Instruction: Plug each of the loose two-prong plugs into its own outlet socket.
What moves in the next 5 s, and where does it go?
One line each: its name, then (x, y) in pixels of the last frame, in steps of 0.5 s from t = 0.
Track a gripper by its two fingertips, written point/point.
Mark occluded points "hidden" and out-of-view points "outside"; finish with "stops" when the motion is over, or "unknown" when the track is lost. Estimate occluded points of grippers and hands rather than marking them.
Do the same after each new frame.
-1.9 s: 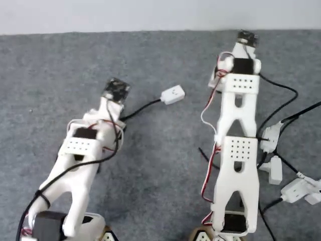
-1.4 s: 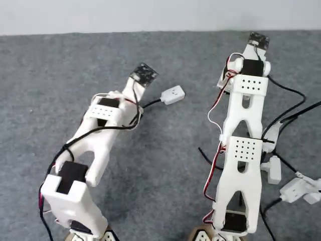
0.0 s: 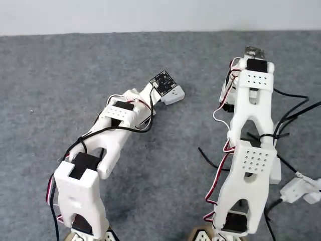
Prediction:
white outlet socket with black cord: (172, 95) (168, 94) (162, 101) (152, 125) (142, 145) (137, 149) (141, 151) (142, 151) (138, 148) (135, 147) (131, 146)
left gripper: (139, 106)/(147, 113) (141, 105)/(145, 109) (138, 110)/(141, 113) (130, 130)/(133, 133) (125, 152)/(128, 155) (123, 158)/(127, 161) (126, 157)/(131, 162) (126, 152)/(133, 159) (121, 145)/(132, 156) (121, 143)/(134, 154) (122, 142)/(137, 152)

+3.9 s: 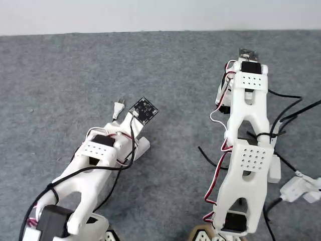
white outlet socket with black cord: (139, 149) (136, 147) (132, 146) (129, 145) (127, 145) (126, 143) (123, 141) (122, 139) (120, 138) (119, 137) (121, 140)
left gripper: (120, 146)/(131, 156) (121, 144)/(134, 154) (122, 142)/(136, 152) (122, 140)/(139, 150) (119, 139)/(141, 148) (116, 139)/(136, 148) (116, 138)/(134, 144) (116, 137)/(136, 144) (113, 133)/(133, 140) (111, 132)/(130, 139) (114, 136)/(131, 141)

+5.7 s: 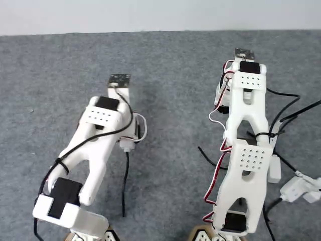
white outlet socket with black cord: (127, 139) (134, 139) stops
left gripper: (120, 136)/(136, 137) (127, 136)/(143, 136) (127, 135)/(145, 135) (87, 143)/(106, 142) (64, 142)/(83, 137) (55, 141)/(73, 135) (50, 143)/(67, 136) (48, 144)/(65, 136) (47, 144)/(64, 137) stops
right gripper: (223, 110)/(238, 112) (221, 111)/(236, 112) (221, 111)/(236, 112) (216, 112)/(231, 113) (182, 115)/(197, 114) (162, 122)/(177, 119) (140, 121)/(155, 117) (130, 122)/(144, 118) (122, 125)/(135, 121) (114, 127)/(127, 123) (110, 131)/(122, 126)

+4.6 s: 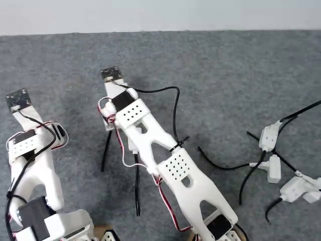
white two-prong plug with black cord: (116, 109) (115, 109) (115, 108) (114, 108) (114, 108) (111, 109) (100, 114) (100, 128) (131, 176) stops
right gripper: (112, 128)/(125, 124) (110, 131)/(122, 127) (107, 135)/(118, 131) (104, 139)/(114, 135) (104, 140)/(112, 137) (104, 141)/(111, 138) (105, 142)/(109, 140) (114, 145)/(119, 142) (163, 154)/(171, 148) (174, 171)/(182, 162) (186, 188)/(193, 175)

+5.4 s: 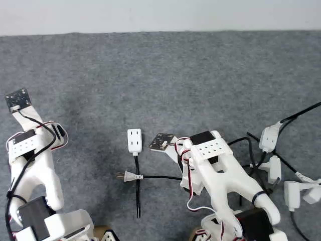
white two-prong plug with black cord: (131, 176) (131, 176) (131, 176) (132, 171) (159, 175) (185, 179) (180, 173) stops
right gripper: (189, 190)/(194, 175) (194, 189)/(197, 177) (194, 184)/(196, 179) (193, 182)/(195, 178) (199, 166)/(201, 162) (204, 149)/(207, 146) (210, 144)/(214, 140) (205, 149)/(212, 147) (199, 154)/(207, 154) (195, 157)/(201, 157) (191, 158)/(196, 158)

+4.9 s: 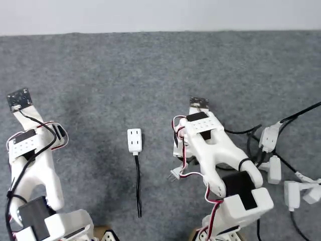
white two-prong plug with black cord: (179, 172) (191, 170) (194, 173) (194, 173) (194, 173) (194, 173) (185, 160) hidden hidden hidden (135, 140)
left gripper: (46, 145)/(63, 137) (46, 145)/(63, 137) (46, 145)/(63, 137) (46, 145)/(63, 137) (46, 145)/(63, 137) (46, 145)/(63, 137) (55, 144)/(73, 139) (66, 149)/(81, 150) (77, 154)/(89, 162) (87, 159)/(98, 173) (86, 158)/(97, 171)
right gripper: (191, 160)/(197, 160) (188, 149)/(193, 148) (185, 157)/(194, 154) (186, 169)/(198, 165) (187, 170)/(198, 165) (188, 169)/(195, 166) (180, 155)/(187, 152) (167, 156)/(173, 153) (154, 157)/(160, 154) (140, 159)/(146, 155) (134, 144)/(140, 141)

